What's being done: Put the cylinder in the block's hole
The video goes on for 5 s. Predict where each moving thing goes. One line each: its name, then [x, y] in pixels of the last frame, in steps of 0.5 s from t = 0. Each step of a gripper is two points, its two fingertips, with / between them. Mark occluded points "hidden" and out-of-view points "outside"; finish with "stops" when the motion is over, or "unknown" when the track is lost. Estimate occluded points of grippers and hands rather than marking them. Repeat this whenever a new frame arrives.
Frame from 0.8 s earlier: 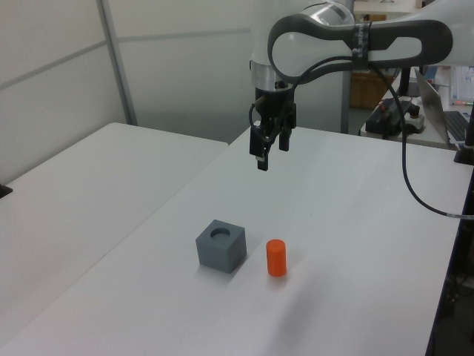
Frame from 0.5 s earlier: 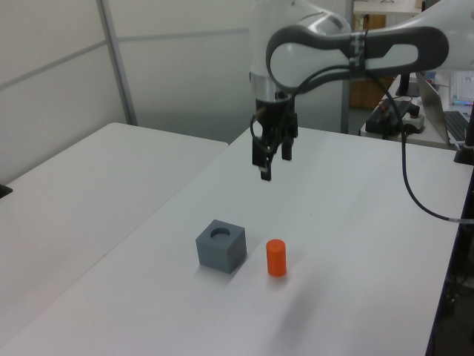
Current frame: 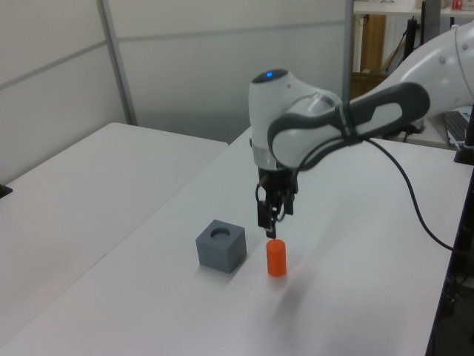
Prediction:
orange cylinder: [276, 258] [276, 258] [276, 258] [264, 224] [242, 202] [224, 208] [219, 218] [220, 222] [221, 222] [219, 224] [213, 228]
robot gripper: [271, 237]/[289, 214] [271, 257]/[288, 233] [272, 260]/[284, 244] [260, 226]/[271, 213] [238, 203]/[249, 191] [220, 209]/[231, 197] [215, 220]/[227, 207] [215, 224]/[227, 211] [216, 224]/[228, 211] [217, 224]/[231, 208] [217, 226]/[235, 203]

